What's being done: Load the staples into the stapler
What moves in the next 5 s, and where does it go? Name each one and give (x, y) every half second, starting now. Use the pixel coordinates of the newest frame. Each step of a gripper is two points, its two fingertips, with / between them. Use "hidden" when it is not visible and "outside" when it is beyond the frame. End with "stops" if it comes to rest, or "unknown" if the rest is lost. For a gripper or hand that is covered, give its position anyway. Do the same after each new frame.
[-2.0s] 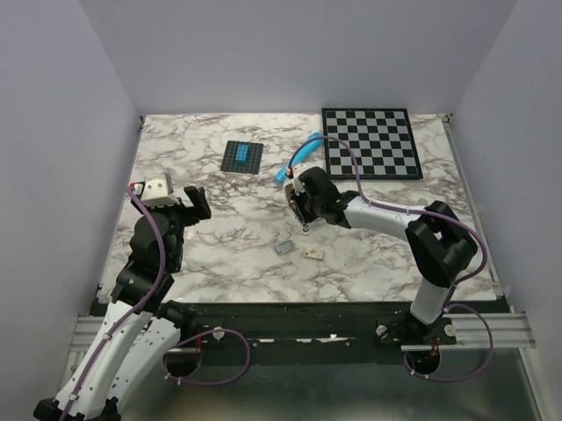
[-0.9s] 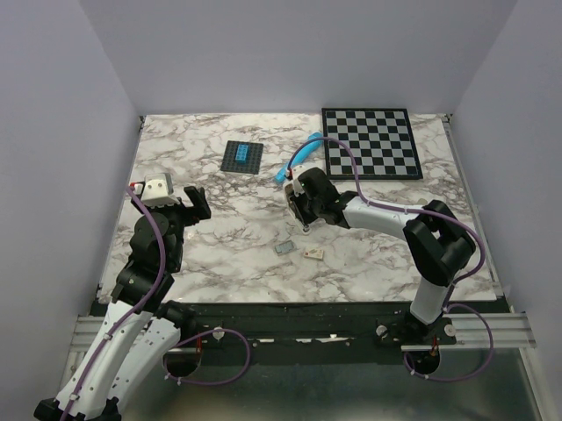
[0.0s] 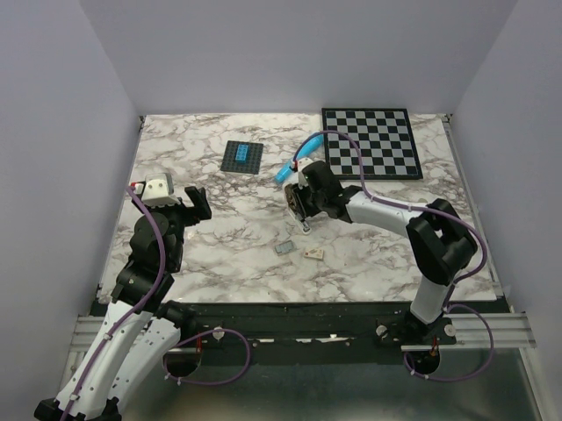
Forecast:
robot's left gripper: (169, 192)/(202, 187) (169, 192)/(202, 187) (169, 192)/(201, 187) (169, 192)/(201, 187) (169, 192)/(201, 187) (169, 192)/(201, 187) (169, 192)/(202, 187) (187, 188)/(220, 191) (233, 169)/(261, 174) (260, 171)/(285, 175) (271, 177)/(291, 180)
robot's right gripper: (298, 209)/(305, 205) (298, 209)/(306, 205) (300, 213)/(307, 209) (300, 215)/(308, 211) (298, 212)/(305, 208) (299, 216)/(307, 212) (303, 220)/(310, 216) (304, 215)/(311, 211) (306, 228)/(313, 222) (303, 228)/(310, 221) (301, 228)/(307, 222)

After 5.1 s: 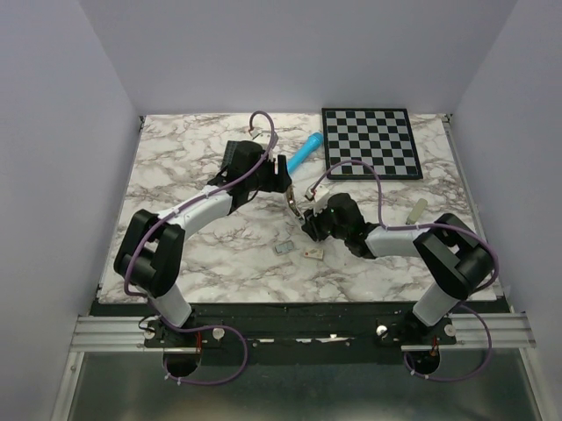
robot's left gripper: (272, 177)/(291, 180) (278, 183)/(290, 185) (285, 189)/(293, 190) (294, 196)/(302, 198) (297, 201)/(310, 203) (290, 205)/(309, 206) (250, 179)/(273, 176) (196, 179)/(229, 179) (186, 196)/(219, 199) stops
robot's right gripper: (301, 227)/(307, 222) (302, 226)/(305, 223) (302, 225)/(305, 223) (302, 225)/(305, 223) (303, 224)/(306, 222) (304, 225)/(307, 222) (301, 225)/(311, 217) (299, 214)/(315, 203) (301, 223)/(314, 214) (305, 225)/(310, 221) (306, 227)/(312, 223)

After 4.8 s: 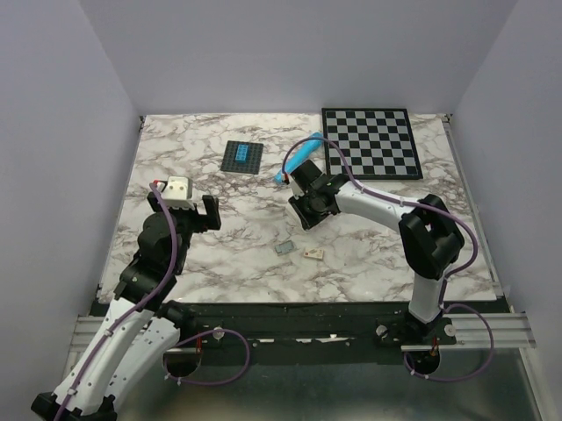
white stapler: (298, 217) (298, 215) (301, 200) (306, 182) (306, 182) (306, 182) (306, 182) (306, 182) (306, 182) hidden hidden
pale green stapler: hidden hidden hidden hidden (416, 212) (416, 212) (414, 212) (389, 203) (316, 199) (282, 213) (278, 216)
robot's left gripper: (183, 196)/(216, 198) (184, 196)/(217, 198) (183, 196)/(217, 198) (183, 196)/(217, 198) (183, 196)/(217, 199) (181, 196)/(215, 198) (182, 196)/(215, 199) (187, 195)/(220, 200) (213, 196)/(242, 210) (231, 200)/(255, 219) (241, 199)/(262, 220)
robot's right gripper: (307, 227)/(312, 223) (306, 226)/(312, 222) (307, 205)/(313, 202) (310, 190)/(317, 187) (330, 182)/(355, 176) (396, 199)/(424, 208) (408, 212)/(420, 217) (391, 207)/(398, 209) (317, 206)/(322, 201) (283, 220)/(285, 214) (288, 221)/(297, 200)

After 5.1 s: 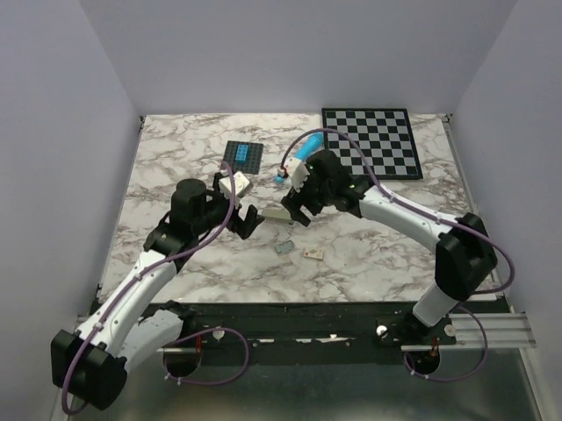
pale green stapler: (278, 216) (278, 216) (278, 216) (278, 216) (283, 210) (299, 205) (311, 206) (314, 205) (323, 209) stops
robot's left gripper: (244, 195)/(264, 217) (276, 191)/(284, 218) (293, 209)/(292, 226) (294, 212)/(293, 224) (297, 212)/(296, 219) (315, 201)/(316, 210) (321, 199)/(323, 207) (325, 201)/(327, 209) (308, 201)/(312, 209) (289, 207)/(295, 212) (284, 202)/(292, 208)
robot's right gripper: (292, 217)/(306, 195) (332, 211)/(360, 203) (341, 206)/(368, 202) (339, 208)/(366, 204) (329, 206)/(354, 199) (325, 200)/(340, 195) (326, 202)/(335, 201) (326, 202)/(330, 202) (350, 197)/(350, 197) (355, 205)/(355, 205) (352, 207)/(352, 207)

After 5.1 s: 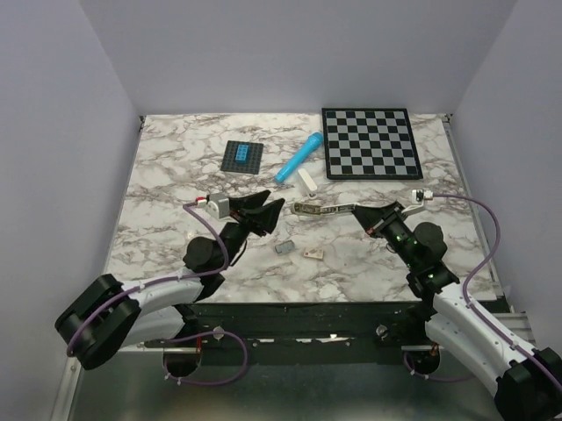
pale green stapler: (323, 210) (320, 210) hidden hidden hidden hidden (306, 220) (303, 222) stops
robot's left gripper: (270, 190)/(284, 198) (284, 162)/(304, 178) (315, 201)/(321, 220) (320, 209)/(321, 224) (321, 218)/(321, 220) (318, 218)/(318, 218) (308, 222)/(308, 222) (301, 222)/(300, 226) (306, 207)/(300, 231) (268, 169)/(287, 197) (209, 185)/(243, 195)
robot's right gripper: (352, 206)/(352, 206) (351, 203)/(351, 203) (346, 207)/(346, 207) (344, 209)/(344, 209) (343, 210)/(343, 210) (340, 212)/(342, 213) (348, 225)/(358, 229) (355, 227)/(365, 232) (356, 226)/(370, 231) (336, 211)/(357, 208) (300, 222)/(316, 209)

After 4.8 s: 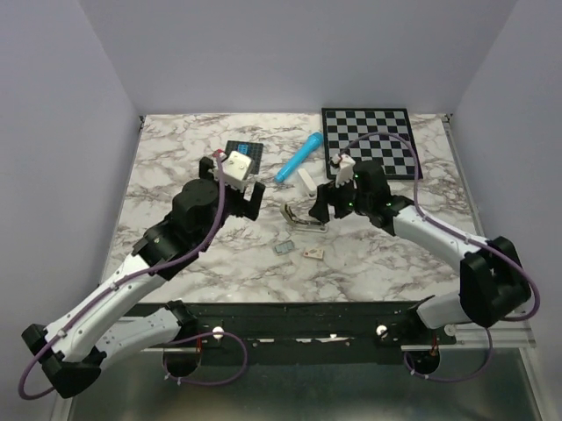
robot's left gripper: (231, 172)/(263, 188) (181, 196)/(217, 200) (172, 192)/(206, 192) stops
robot's right gripper: (310, 213)/(328, 203) (297, 230)/(310, 216) (300, 228)/(308, 219) (301, 223)/(306, 221) (301, 220)/(306, 219) (297, 222)/(313, 220) (292, 217)/(315, 212) (286, 238)/(297, 234) (286, 242)/(294, 239) (287, 244)/(293, 242) (287, 245)/(291, 243)

